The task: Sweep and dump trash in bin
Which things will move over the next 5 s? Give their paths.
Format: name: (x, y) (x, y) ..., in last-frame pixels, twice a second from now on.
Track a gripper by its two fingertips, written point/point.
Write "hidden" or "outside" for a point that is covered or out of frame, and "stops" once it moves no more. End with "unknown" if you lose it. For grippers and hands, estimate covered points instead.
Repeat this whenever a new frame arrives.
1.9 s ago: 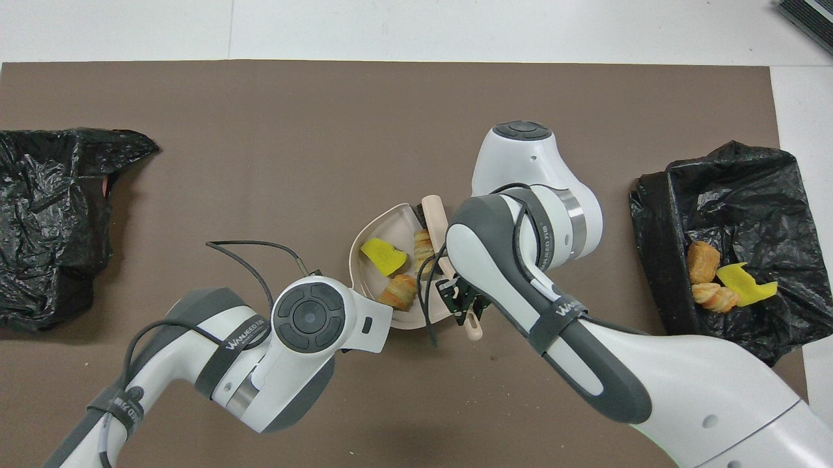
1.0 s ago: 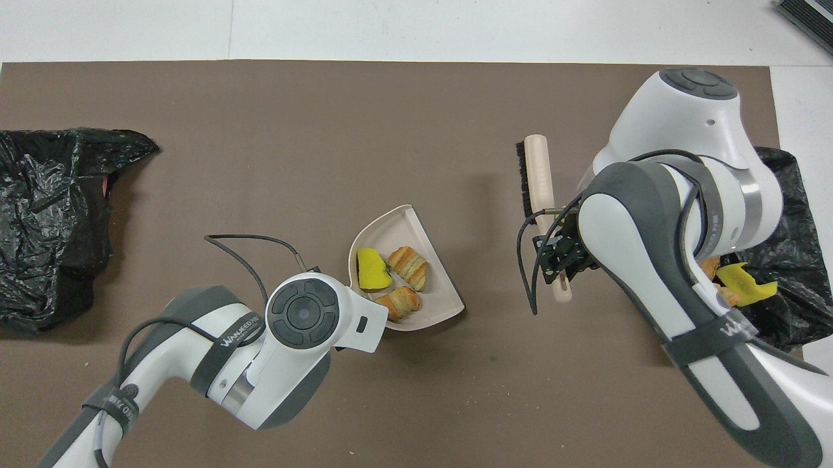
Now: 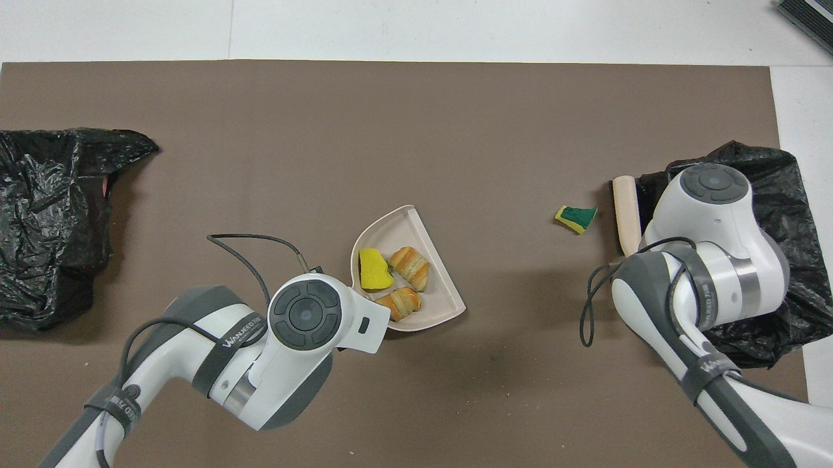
beige dustpan: (393, 276) (393, 276) (392, 279) (389, 274) (361, 246) (293, 209) (196, 187) (98, 189) (15, 216) (0, 216) hidden
beige hand brush: (633, 254) (548, 277) (472, 301) (471, 299) (473, 308) (440, 340) (416, 365) (404, 377) stops
green and yellow sponge: (575, 218) (515, 247) (436, 286) (423, 297) (393, 269) (326, 234) (231, 213) (132, 218) (33, 247) hidden hidden
yellow scrap: (375, 269) (374, 270) (373, 272) (370, 268) (341, 238) (274, 201) (179, 179) (82, 178) hidden hidden (6, 250)
striped pastry: (410, 266) (410, 267) (409, 270) (406, 268) (378, 241) (312, 206) (218, 182) (124, 183) (29, 210) hidden (3, 212)
small croissant: (398, 303) (398, 304) (397, 307) (389, 304) (357, 275) (288, 242) (192, 223) (91, 224) hidden hidden hidden
robot's left gripper: (337, 313)/(330, 298) (337, 315)/(330, 300) (335, 317)/(328, 301) (329, 308)/(324, 292) (296, 271)/(292, 255) (219, 231)/(216, 214) (120, 206)/(116, 189) (3, 205)/(2, 185) outside outside outside
robot's right gripper: (647, 305)/(633, 306) (565, 327)/(551, 328) (479, 364)/(466, 368) (498, 358)/(484, 361) (499, 374)/(484, 376) (442, 408)/(427, 408) (419, 435)/(404, 436) (419, 438)/(404, 440) (435, 403)/(388, 404) (510, 291)/(458, 279) (588, 226)/(534, 211)

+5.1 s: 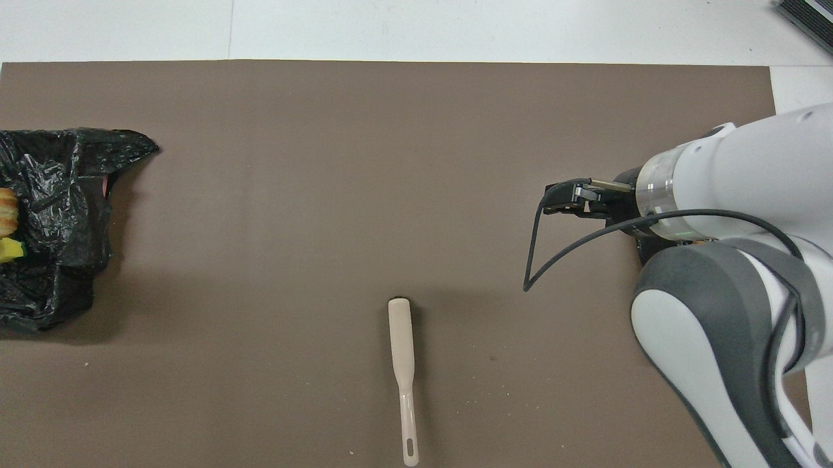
beige dustpan: hidden hidden hidden (3, 205) (52, 191) (131, 186) (259, 191) (341, 195) (369, 194) (378, 191) (387, 194)
striped pastry: (3, 212) (30, 212) (24, 212) hidden hidden hidden hidden (23, 212) stops
robot's left gripper: outside outside outside outside outside (74, 253)/(56, 240) (229, 264)/(208, 258) (339, 262)/(321, 259) (376, 250)/(359, 250) (391, 247)/(375, 248) (403, 243)/(377, 246)
robot's right gripper: (608, 221)/(551, 207) (699, 238)/(624, 227) (749, 232)/(669, 216) (755, 228)/(676, 211) (754, 228)/(675, 211) (751, 226)/(672, 211) (765, 223)/(686, 210) stops

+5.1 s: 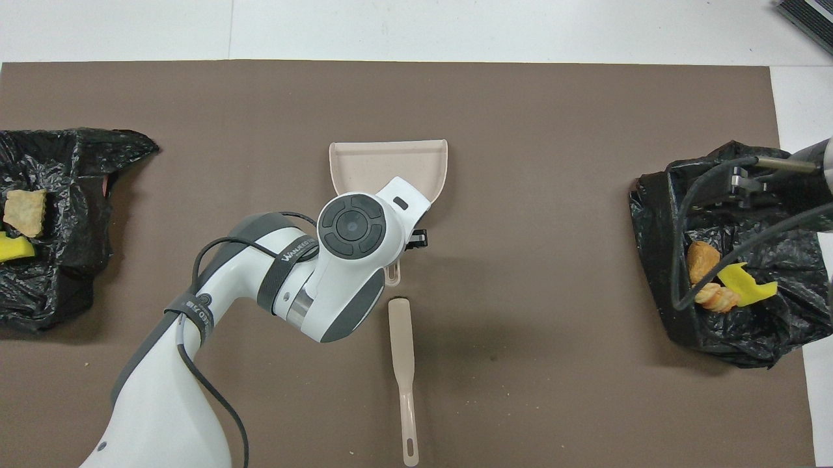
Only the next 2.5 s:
robot's left gripper: (407, 241)/(371, 244) (359, 205)/(310, 212) (262, 183)/(207, 187) (171, 190)/(109, 191) (121, 205)/(51, 205) (103, 218)/(32, 215)

